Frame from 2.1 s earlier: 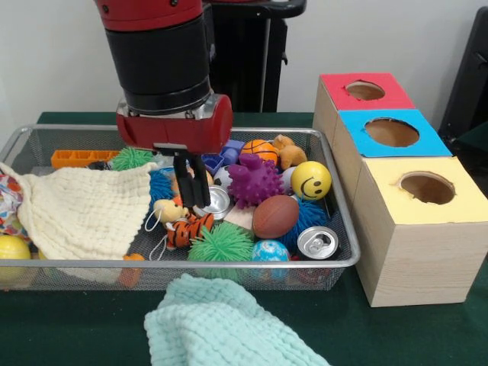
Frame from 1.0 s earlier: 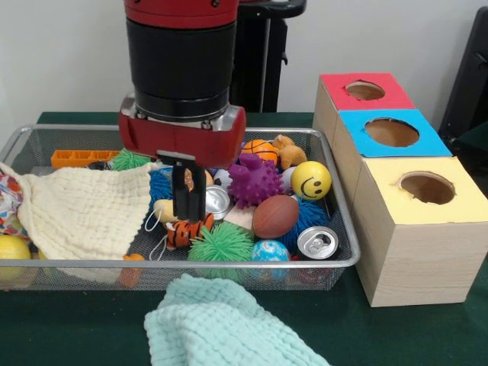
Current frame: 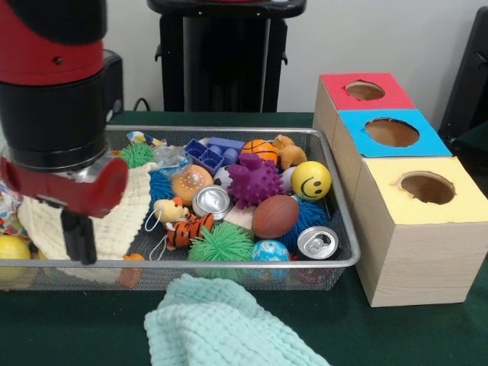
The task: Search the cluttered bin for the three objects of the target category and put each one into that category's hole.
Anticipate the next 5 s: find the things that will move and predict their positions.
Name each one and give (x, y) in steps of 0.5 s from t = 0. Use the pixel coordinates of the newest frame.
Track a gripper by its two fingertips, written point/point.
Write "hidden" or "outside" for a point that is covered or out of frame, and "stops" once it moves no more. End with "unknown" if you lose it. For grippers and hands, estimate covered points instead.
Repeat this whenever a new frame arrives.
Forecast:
gripper: (86, 264)/(86, 264) (30, 260)/(30, 260) (25, 215)/(25, 215) (49, 189)/(49, 189) (62, 200)/(62, 200) (77, 232)/(77, 232) (100, 252)/(100, 252) (110, 257)/(108, 256) (125, 261)/(98, 254) (121, 271)/(95, 263) (113, 287)/(89, 279)

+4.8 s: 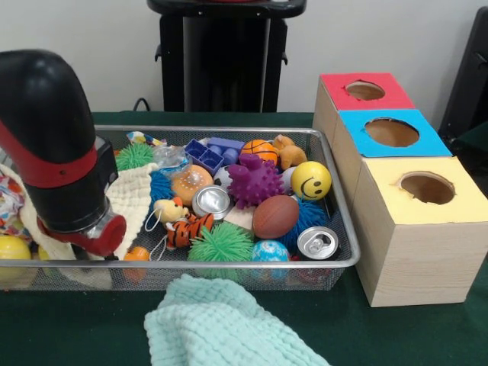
gripper: (118, 285)/(93, 277) (96, 288)/(72, 280) (77, 284)/(77, 284) (81, 283)/(81, 283) (104, 275)/(104, 275) (131, 227)/(131, 227) (103, 187)/(103, 187) (71, 219)/(71, 219) (72, 231)/(72, 231) (88, 201)/(88, 201) (75, 193)/(75, 193)

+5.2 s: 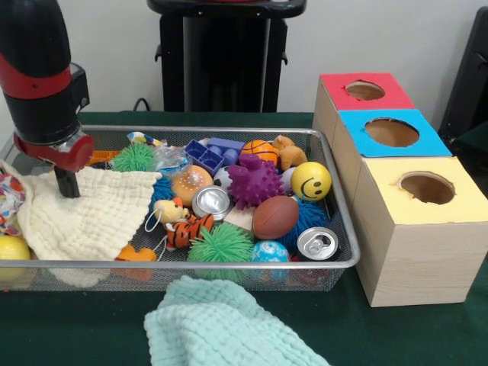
cream cloth: (82, 218) (84, 219) (84, 219) (82, 220) (81, 221) (79, 222) (78, 222) (79, 223) (88, 220) (102, 209) (114, 194)
gripper: (73, 199)/(73, 199) (87, 211)/(87, 211) (85, 217)/(77, 215) (90, 221)/(69, 213) (89, 221)/(69, 214) (86, 226)/(67, 219) (70, 228)/(70, 228) (74, 227)/(74, 227) (91, 201)/(91, 201) (110, 153)/(110, 153) (105, 130)/(105, 130)

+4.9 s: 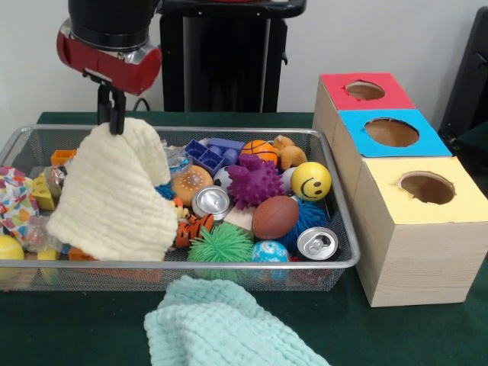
cream cloth: (114, 195) (118, 188) (145, 172) (168, 162) (181, 195) (183, 204) stops
gripper: (107, 134)/(107, 134) (109, 121)/(109, 121) (145, 109)/(145, 109) (172, 95)/(172, 95) (191, 98)/(174, 88) (180, 100)/(154, 86) (152, 119)/(127, 104) (120, 174)/(98, 160) (106, 209)/(86, 195) (61, 198)/(44, 185) (8, 165)/outside

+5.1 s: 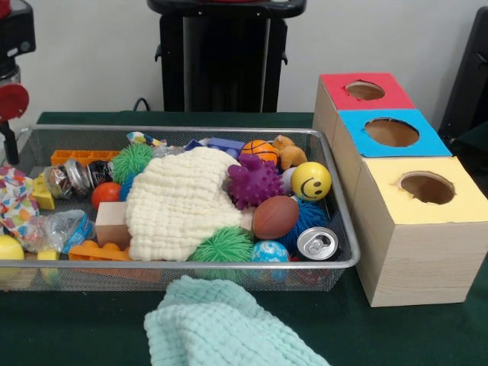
crumpled polka-dot paper: (12, 206) (12, 206) (12, 206) (12, 206) (12, 206) (12, 206) (13, 206) (18, 206) (22, 204) stops
crushed clear plastic bottle with blue label: (59, 232) (59, 232) (56, 232) (49, 236) (51, 234) (53, 234) (55, 231) (65, 218) (72, 220) stops
gripper: (10, 164)/outside (57, 188)/(37, 176) (87, 227)/(66, 216) (84, 245)/(63, 234) (88, 239)/(66, 227) (72, 228)/(49, 215) (54, 221)/(33, 208) (43, 226)/(23, 212) (35, 241)/(15, 227) (21, 247)/(7, 235) (18, 237)/(18, 237)

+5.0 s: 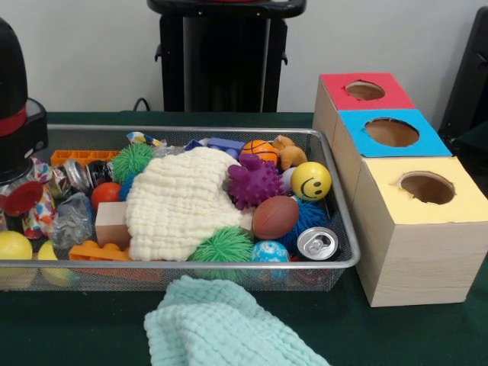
crumpled polka-dot paper: (22, 200) (22, 199) (23, 198) (23, 199) (23, 202) (21, 206) (22, 207) (25, 207) (35, 207) (36, 175) (32, 142)
crushed clear plastic bottle with blue label: (72, 220) (72, 220) (72, 220) (71, 221) (72, 221) (72, 217) (73, 217) (75, 217) (84, 220) (75, 223) (67, 221)
gripper: (18, 237)/(18, 237) (25, 221)/(25, 221) (49, 210)/(30, 196) (53, 208)/(35, 195) (56, 222)/(39, 209) (52, 237)/(37, 225) (37, 232)/(37, 232) (40, 232)/(40, 232) (56, 231)/(56, 231) (65, 192)/(65, 192) (49, 167)/(49, 167)

